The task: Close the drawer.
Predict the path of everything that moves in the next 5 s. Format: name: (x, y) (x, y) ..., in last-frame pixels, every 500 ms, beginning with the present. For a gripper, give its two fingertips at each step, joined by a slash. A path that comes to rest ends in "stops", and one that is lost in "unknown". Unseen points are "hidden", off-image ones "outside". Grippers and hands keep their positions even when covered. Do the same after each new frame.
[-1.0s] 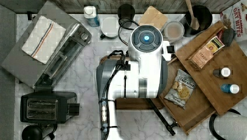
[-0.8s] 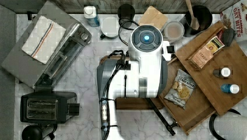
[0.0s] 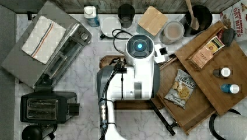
wooden drawer with black handle: (184, 91) (184, 91) (184, 91) (184, 91) (184, 91) (184, 91) (184, 91) (185, 90) (186, 89) (195, 82) (209, 70)
robot gripper: (137, 58)/(139, 63) (124, 70)/(127, 74) (118, 85)/(122, 87) (140, 87)/(144, 86) (160, 90)/(163, 88) (164, 95)/(167, 93) (162, 101)/(166, 99) (163, 107)/(167, 105) (165, 109)/(169, 108) (176, 101)/(180, 99) (195, 91)/(198, 89)

